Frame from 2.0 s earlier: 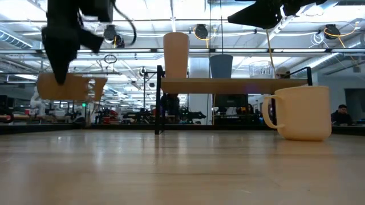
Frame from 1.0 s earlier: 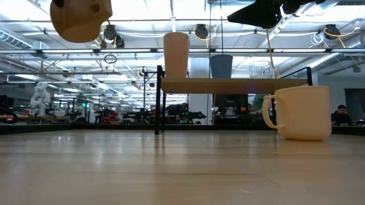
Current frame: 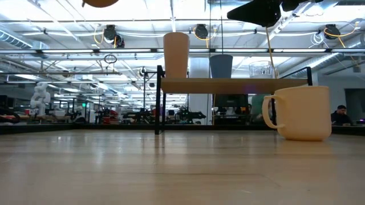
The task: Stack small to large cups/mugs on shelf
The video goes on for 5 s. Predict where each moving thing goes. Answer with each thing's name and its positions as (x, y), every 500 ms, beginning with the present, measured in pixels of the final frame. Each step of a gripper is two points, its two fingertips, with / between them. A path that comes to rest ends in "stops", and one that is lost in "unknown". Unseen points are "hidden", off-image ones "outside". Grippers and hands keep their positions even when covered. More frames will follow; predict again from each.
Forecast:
wooden cup with cord: (100, 1) (103, 1) (106, 1) (109, 1) (108, 4) (107, 7) (107, 9) (110, 10) (113, 11) (115, 13) (121, 17)
robot's right gripper: outside/(226, 18) outside/(226, 18) outside/(227, 16) outside/(226, 8) outside/(228, 4) outside outside outside outside outside outside

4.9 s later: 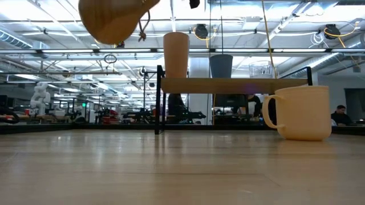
wooden cup with cord: (115, 16) (143, 21) (198, 14) (233, 7) (255, 12) (267, 36) (270, 45) (273, 54) (274, 59) (275, 59) (279, 64)
robot's left gripper: outside outside outside (114, 0)/outside outside outside stops
robot's right gripper: outside outside outside outside outside (281, 15)/(284, 16) (284, 35)/(288, 36) (284, 38)/(288, 39) (285, 45)/(289, 45) (286, 47)/(290, 47) (285, 47)/(292, 47)

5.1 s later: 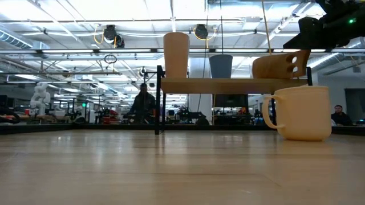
robot's right gripper: (285, 47)/(292, 47) (287, 27)/(293, 29) outside (282, 4)/(282, 4) (257, 49)/(257, 49) (296, 65)/(296, 65) (298, 71)/(298, 71) (297, 72)/(297, 72) (271, 63)/(271, 63) (263, 72)/(263, 72) (264, 74)/(264, 74)

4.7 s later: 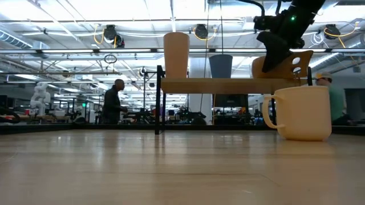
yellow plastic mug: (300, 113) (300, 113) (300, 113) (300, 113) (300, 113) (300, 113) (300, 113) (300, 113) (294, 107) (287, 100) (277, 86)
robot's right gripper: (264, 73)/(264, 73) (264, 74)/(264, 74) (258, 57)/(258, 57) (285, 24)/(285, 25) (298, 15)/(292, 21) (310, 15)/(296, 28) (315, 45)/(299, 53) (320, 89)/(306, 91) (309, 100)/(302, 100) (306, 100)/(306, 100) (285, 75)/(285, 75)

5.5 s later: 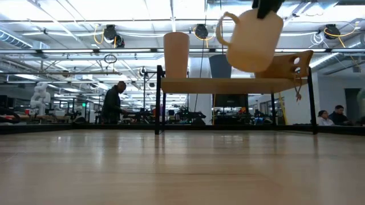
yellow plastic mug: (252, 40) (226, 19) (204, 5) (187, 2) hidden (192, 1) (192, 1) (196, 1) (206, 3) (213, 11) (222, 31)
robot's right gripper: (259, 24)/(259, 24) outside outside outside outside outside outside outside outside outside (221, 16)/(221, 16)

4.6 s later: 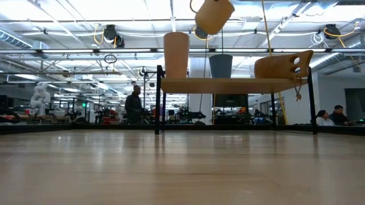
yellow plastic mug: (213, 14) (225, 35) (226, 52) (223, 58) (222, 59) (222, 60) stops
robot's right gripper: outside (225, 22)/(225, 22) (227, 42)/(227, 42) (225, 47)/(225, 47) (223, 47)/(223, 47) (222, 48)/(223, 49) (222, 47)/(223, 49) (218, 38)/(219, 40) outside outside (252, 5)/(252, 5)

